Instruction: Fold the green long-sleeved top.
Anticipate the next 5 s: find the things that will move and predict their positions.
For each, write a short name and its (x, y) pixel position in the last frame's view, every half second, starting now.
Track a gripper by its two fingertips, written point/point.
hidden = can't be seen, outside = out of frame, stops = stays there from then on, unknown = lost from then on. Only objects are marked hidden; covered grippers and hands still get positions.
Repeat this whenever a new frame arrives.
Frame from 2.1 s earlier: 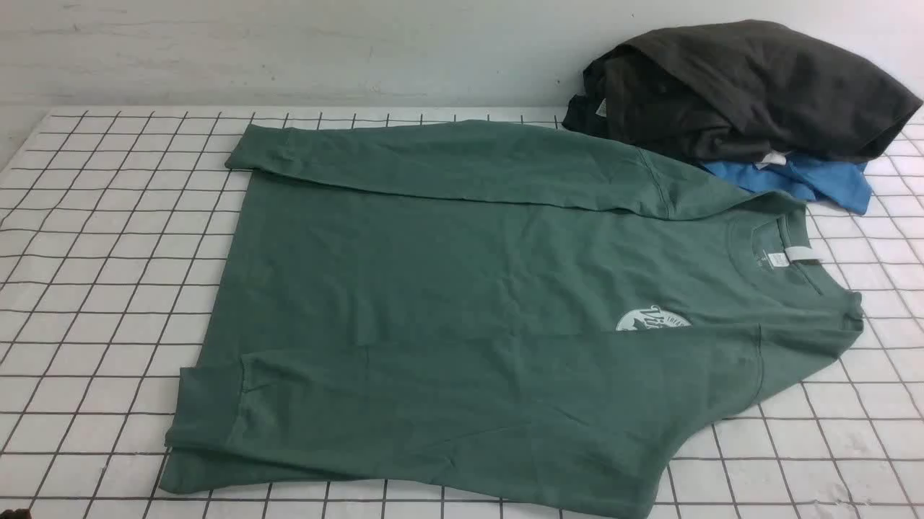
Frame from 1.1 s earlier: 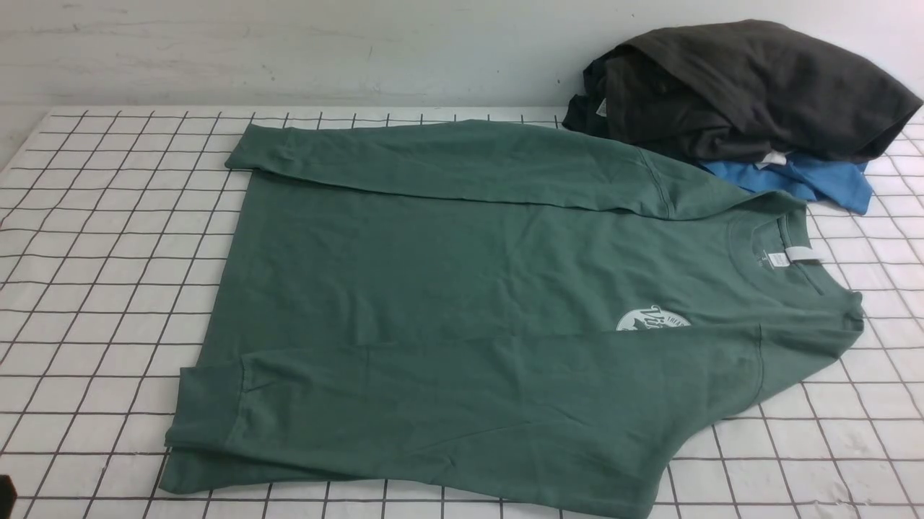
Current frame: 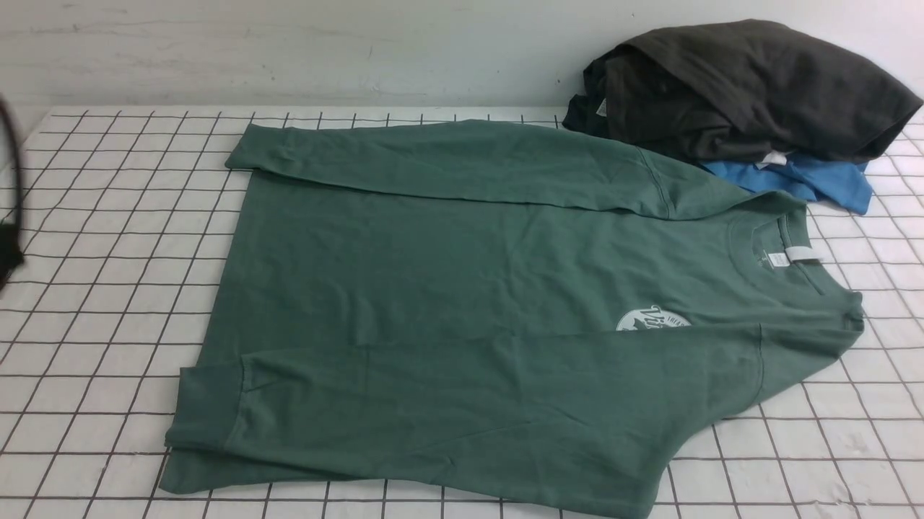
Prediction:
green long-sleeved top: (494, 308) (494, 308) (494, 308) (494, 308) (494, 308) (493, 308) (493, 306) (491, 306) (479, 296) (472, 290) (474, 290)
robot's left gripper: outside (130, 359)/(174, 360) (174, 378)/(199, 379) (184, 335)/(184, 335) (181, 400)/(224, 398) (205, 382)/(210, 382) (194, 367)/(211, 366) (199, 367)/(207, 367) (183, 292)/(187, 292) (239, 165)/(242, 165) (214, 129)/(258, 131)
robot's right gripper: outside (811, 419)/(812, 419) (806, 411)/(806, 411) (806, 404)/(807, 404) (805, 403)/(805, 403) (805, 401)/(805, 401) (805, 401)/(805, 401) (805, 401)/(805, 401) (805, 401)/(805, 401) (805, 401)/(805, 401) (721, 410)/(722, 410)

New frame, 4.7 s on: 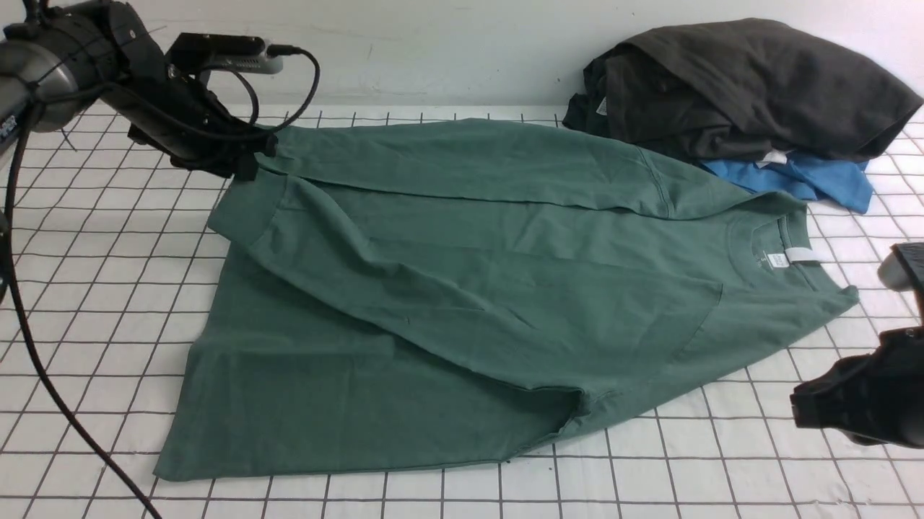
robot's left gripper: (242, 170)/(259, 172) (219, 151)/(262, 149) (223, 164)/(252, 157) (254, 157)/(256, 156) (228, 101)/(229, 101) (247, 18)/(248, 18) (224, 259)/(226, 259) (186, 211)/(230, 224) (192, 394)/(221, 426) (197, 468)/(199, 501) (194, 405)/(194, 405)
robot's right gripper: (801, 403)/(802, 403) (679, 413)/(680, 413) (676, 429)/(676, 428) (678, 445)/(678, 445) (713, 408)/(713, 408) (720, 410)/(720, 410) (724, 396)/(724, 396) (721, 393)/(722, 393) (729, 448)/(729, 447) (723, 450)/(723, 450) (723, 439)/(723, 438)

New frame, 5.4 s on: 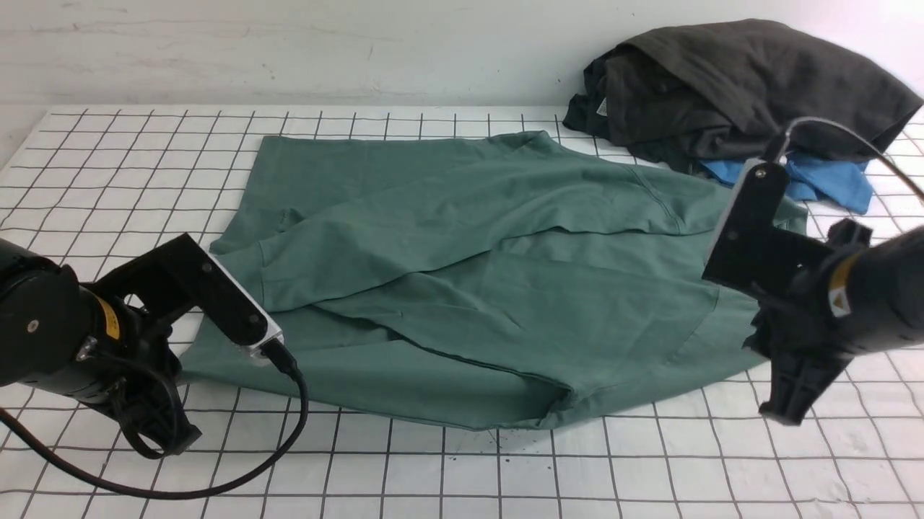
green long-sleeved top: (487, 280) (487, 278) (488, 266) (498, 258) (516, 263) (524, 262) stops
robot's left gripper: (165, 388)/(165, 388) (162, 387)/(162, 387) (155, 363)/(156, 363) (136, 215)/(136, 215) (278, 111)/(278, 111) (252, 109)/(299, 116) (324, 142)/(336, 144) (332, 139)/(335, 140) (230, 252)/(233, 254) (164, 391)/(167, 392) (175, 389)/(178, 391)
robot's right gripper: (755, 351)/(762, 333) (754, 372)/(758, 335) (786, 312)/(787, 310) (854, 283)/(855, 281) (772, 228)/(774, 227) (761, 205)/(787, 194) (546, 249)/(546, 249) (674, 125)/(674, 125) (806, 297)/(806, 297) (850, 323)/(900, 328) (826, 336)/(884, 344)

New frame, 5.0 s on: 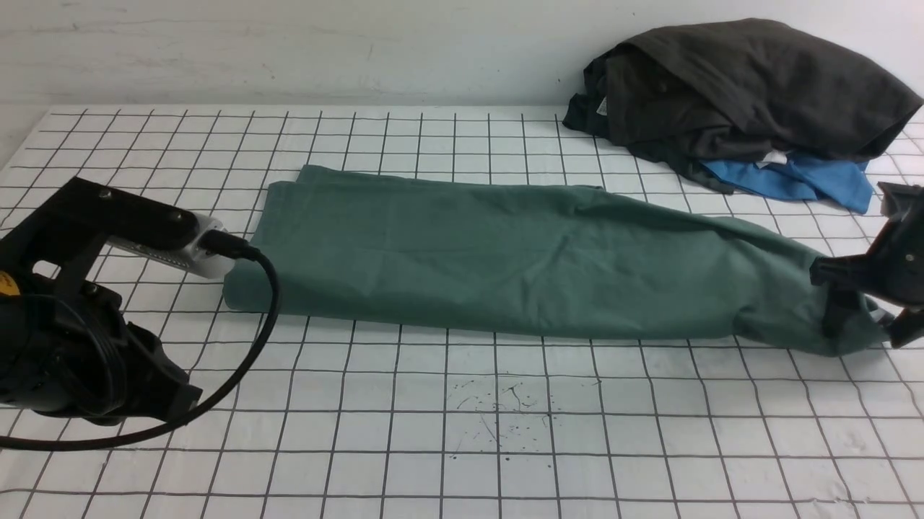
green long-sleeved top: (531, 264) (561, 262) (580, 259) (546, 257) (505, 267) stops
robot's left gripper: (175, 389)/(178, 391) (180, 383)/(184, 385) (175, 380)/(179, 382) (176, 371)/(179, 372) (167, 373)/(171, 374) (25, 311)/(30, 313) outside outside stops
robot's right gripper: (826, 336)/(884, 344) (840, 337)/(872, 343) outside (471, 120)/(475, 120) (368, 215)/(397, 204) (363, 269)/(374, 265) (464, 100)/(467, 98) (752, 291)/(755, 288) outside (791, 504)/(794, 502) outside

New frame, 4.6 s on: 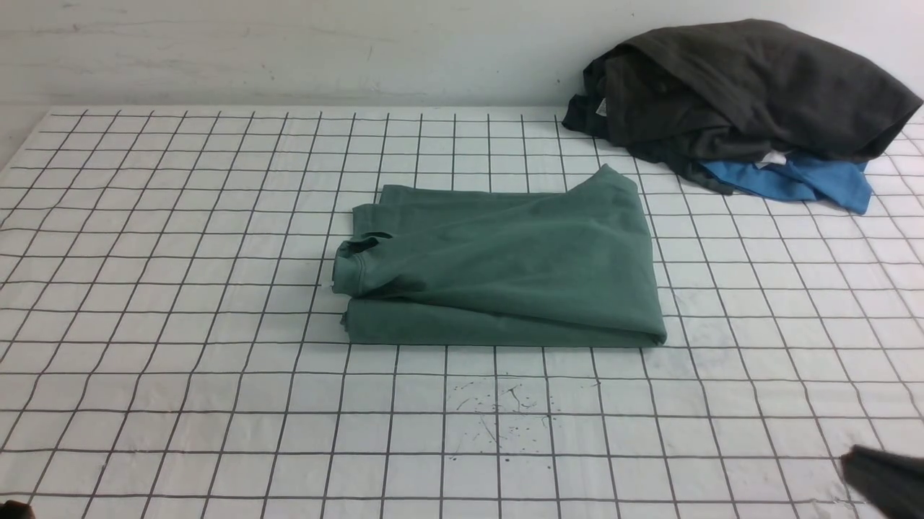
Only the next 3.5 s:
robot's left gripper: outside outside outside outside (30, 480)/(36, 481) outside stops
robot's right gripper: (841, 474)/(844, 471) outside outside stops

